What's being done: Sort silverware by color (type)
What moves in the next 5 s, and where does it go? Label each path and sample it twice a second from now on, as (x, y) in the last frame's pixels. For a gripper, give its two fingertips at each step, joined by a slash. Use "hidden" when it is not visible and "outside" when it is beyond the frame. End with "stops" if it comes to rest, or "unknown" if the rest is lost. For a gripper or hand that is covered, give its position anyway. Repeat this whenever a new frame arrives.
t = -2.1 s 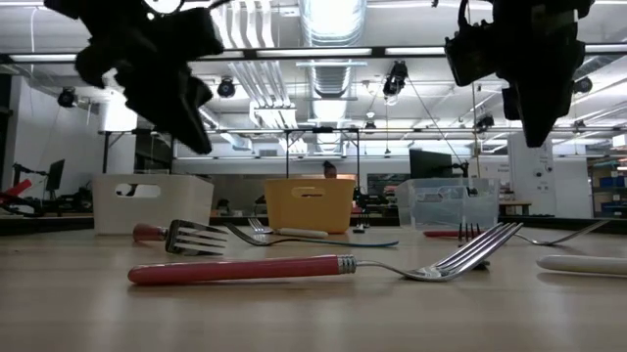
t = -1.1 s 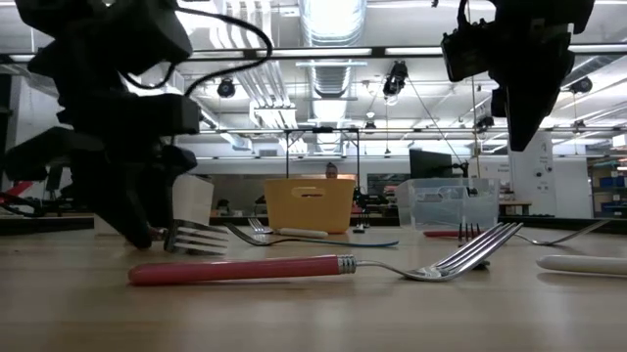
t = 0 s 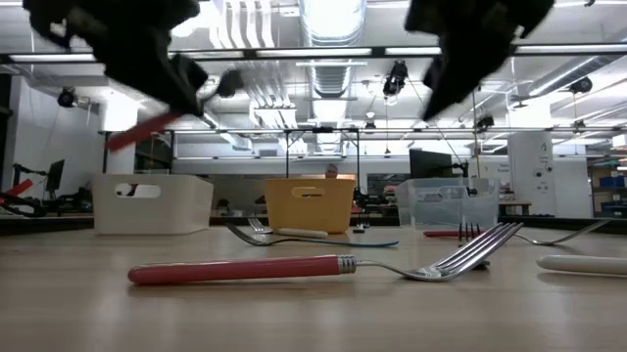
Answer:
red-handled fork: (172, 114) (152, 4) hidden hidden hidden (275, 8) (281, 10) (299, 16) (333, 32) (335, 63) (323, 77)
robot's left gripper: (198, 114)/(196, 113) outside outside outside outside outside outside outside (317, 31)/(308, 13) (311, 78)/(315, 70) (313, 106)/(322, 101)
robot's right gripper: (424, 114)/(422, 117) outside outside outside outside outside outside outside outside (328, 54)/(330, 55) (308, 61)/(309, 62)

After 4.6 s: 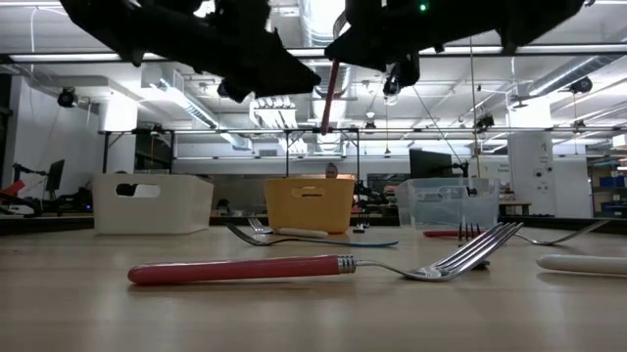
red-handled fork: (334, 70) (321, 78) (312, 76) (312, 57) (315, 29) (318, 23) (317, 28) (313, 46) (308, 100) (304, 145) (305, 167)
robot's left gripper: (311, 90)/(317, 84) (313, 108)/(322, 104) (321, 101)/(322, 101) (317, 82)/(318, 81) (329, 37)/(329, 35) (331, 41)/(331, 40) (330, 42)/(331, 40) (315, 57)/(318, 44) (269, 69)/(274, 64) (235, 72)/(241, 69) (233, 68)/(239, 65)
robot's right gripper: (325, 55)/(326, 56) (307, 61)/(308, 62) (307, 51)/(314, 57) (322, 41)/(335, 49) outside/(336, 7) (317, 2)/(320, 17) (305, 17)/(306, 19) (304, 31)/(305, 33) (301, 97)/(302, 98) (292, 156)/(293, 157) (301, 168)/(302, 170)

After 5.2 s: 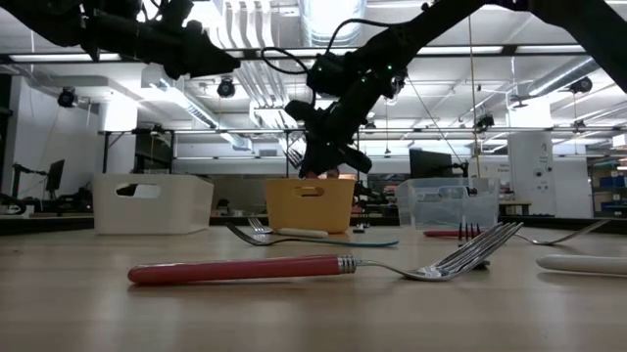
metal fork with thin blue handle: (310, 240) (310, 240) (310, 240) (310, 240) (310, 240) (310, 240) (310, 240) (310, 240) (315, 240) (363, 180) (411, 120)
robot's left gripper: (233, 68)/(239, 64) (233, 68)/(239, 64) (236, 84)/(240, 74) (232, 74)/(230, 47) (229, 101)/(229, 75) (241, 77)/(237, 54) (242, 78)/(241, 58) (243, 77)/(241, 58) (256, 8)/(258, 2) (231, 16)/(230, 14) (211, 22)/(211, 21)
robot's right gripper: (301, 177)/(304, 179) (301, 171)/(308, 176) (346, 123)/(349, 125) (392, 112)/(394, 117) (402, 122)/(403, 127) (367, 137)/(366, 141) (316, 205)/(316, 206) (298, 259)/(301, 256) (302, 243)/(302, 243) (338, 137)/(338, 137) (396, 131)/(396, 131)

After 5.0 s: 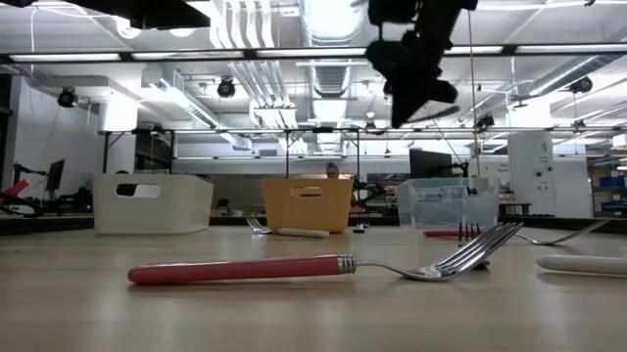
metal fork with thin blue handle: (411, 120) (437, 166) (442, 187) (444, 202) (445, 215) stops
robot's left gripper: (211, 22)/(211, 21) (210, 21)/(210, 21) (210, 21)/(210, 21) (210, 22)/(210, 21) (210, 21)/(210, 21) (210, 22)/(210, 20) (208, 40)/(208, 26) (120, 166)/(125, 139) outside outside outside
robot's right gripper: (396, 131)/(396, 131) (431, 166)/(431, 166) (432, 193)/(432, 193) (431, 205)/(431, 205) (429, 205)/(433, 205) (411, 170)/(414, 171) (369, 129)/(372, 131) (361, 115)/(363, 117) stops

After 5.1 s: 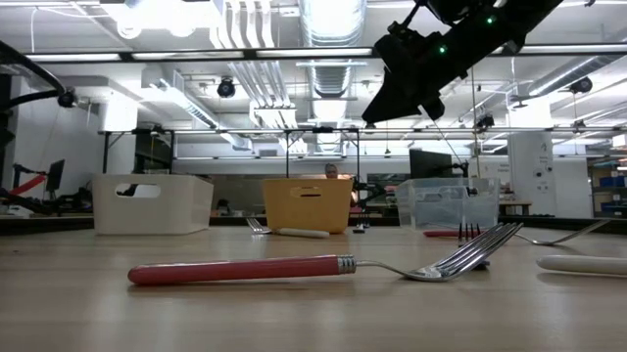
white-handled fork: hidden hidden (27, 229) (36, 227) (48, 226) (59, 224) (60, 241) stops
robot's left gripper: outside outside (10, 241)/(3, 242) (108, 218)/(100, 219) (93, 230)/(78, 232) (87, 231)/(68, 234) (102, 215)/(59, 221) (124, 172)/(127, 172) (101, 139)/(131, 128) (81, 160)/(122, 152) (42, 201)/(90, 200)
robot's right gripper: (363, 119)/(365, 121) (363, 120)/(365, 121) (363, 119)/(365, 121) (363, 119)/(365, 121) (362, 118)/(365, 119) (362, 117)/(365, 119) (362, 117)/(365, 119) (362, 117)/(364, 119) (366, 118)/(367, 117) (383, 139)/(384, 137) (382, 142)/(383, 141)

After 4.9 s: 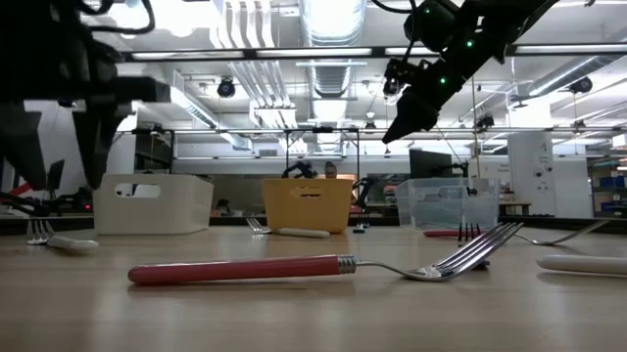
white-handled fork: (60, 241) (59, 241) (41, 242) (31, 235) (69, 237) (85, 245) (85, 245) (83, 246) (76, 246) (90, 200) (153, 127)
robot's left gripper: (45, 190)/(93, 188) (27, 242)/(75, 239) outside/(24, 252) (17, 246)/(21, 247) (99, 153)/(99, 153) (168, 156)/(168, 156) (127, 207)/(128, 207) (81, 245)/(114, 244) (86, 262)/(98, 262) (130, 188)/(133, 187) (173, 126)/(175, 125)

